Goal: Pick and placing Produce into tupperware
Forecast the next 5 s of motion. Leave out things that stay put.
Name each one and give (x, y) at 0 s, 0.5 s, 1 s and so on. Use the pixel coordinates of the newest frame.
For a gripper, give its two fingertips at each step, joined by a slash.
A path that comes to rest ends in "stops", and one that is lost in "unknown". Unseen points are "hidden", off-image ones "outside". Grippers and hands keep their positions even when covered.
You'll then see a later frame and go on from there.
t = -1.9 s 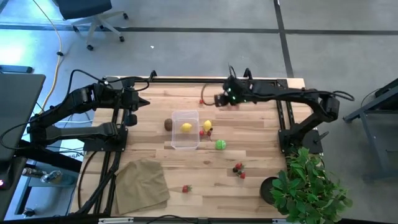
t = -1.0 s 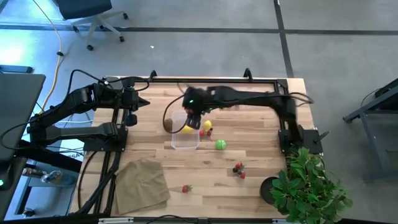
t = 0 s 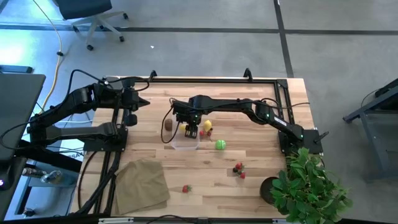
yellow lemon: (184, 128) (184, 133) (182, 136) (183, 135) (187, 132) stops
robot's right gripper: (190, 130)/(192, 124) (190, 132)/(191, 126) (189, 131)/(190, 124) (187, 131)/(188, 123) (187, 117)/(191, 109) (207, 113)/(215, 108) (218, 130)/(228, 126) (221, 144)/(230, 142) (218, 141)/(230, 140) (214, 144)/(229, 142) (213, 145)/(227, 142)

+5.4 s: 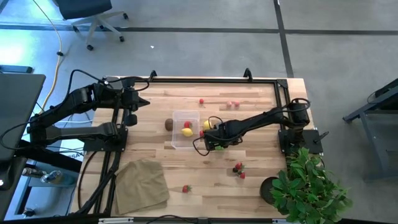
robot's right gripper: (212, 146)/(227, 143) (213, 146)/(225, 143) (214, 147)/(225, 144) (214, 146)/(223, 144) (213, 145)/(221, 143) (203, 132)/(210, 127) (193, 122)/(197, 115) (187, 119)/(191, 111) (181, 122)/(186, 115) (181, 125)/(185, 118) (182, 128)/(185, 120)

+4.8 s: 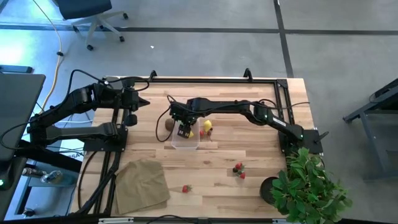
robot's right gripper: (183, 128)/(186, 121) (182, 128)/(185, 120) (182, 129)/(185, 120) (182, 131)/(186, 121) (185, 122)/(190, 112) (189, 118)/(195, 108) (185, 120)/(191, 110) (176, 122)/(181, 112) (181, 125)/(185, 115) (189, 118)/(190, 113) (227, 103)/(232, 101)

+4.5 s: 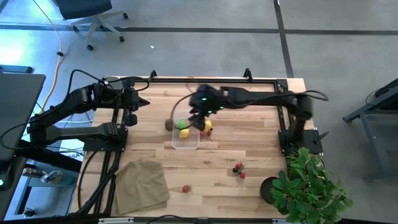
robot's right gripper: (189, 118)/(190, 113) (227, 103)/(232, 101) (238, 98)/(244, 97) (235, 103)/(240, 103) (235, 100)/(241, 102) (235, 101)/(241, 103) stops

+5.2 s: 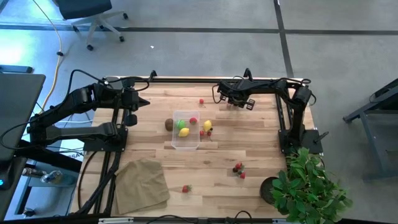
robot's right gripper: (234, 102)/(237, 104) (229, 97)/(232, 98) (209, 78)/(212, 76) (192, 104)/(194, 101) (188, 131)/(189, 127) (190, 136)/(190, 132) (190, 135)/(191, 132) (189, 135)/(190, 130) (186, 131)/(187, 124) (186, 115)/(189, 109) (204, 105)/(209, 101)

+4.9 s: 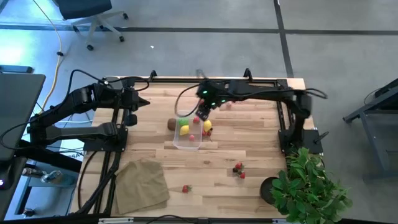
robot's right gripper: (199, 109)/(203, 104) (224, 93)/(230, 92) (227, 98)/(233, 98) (226, 104)/(232, 104) (226, 103)/(233, 104) (225, 104)/(232, 104) (225, 103)/(232, 104) (226, 104)/(230, 104) (222, 104)/(226, 104) (211, 87)/(214, 86) (197, 99)/(198, 94)

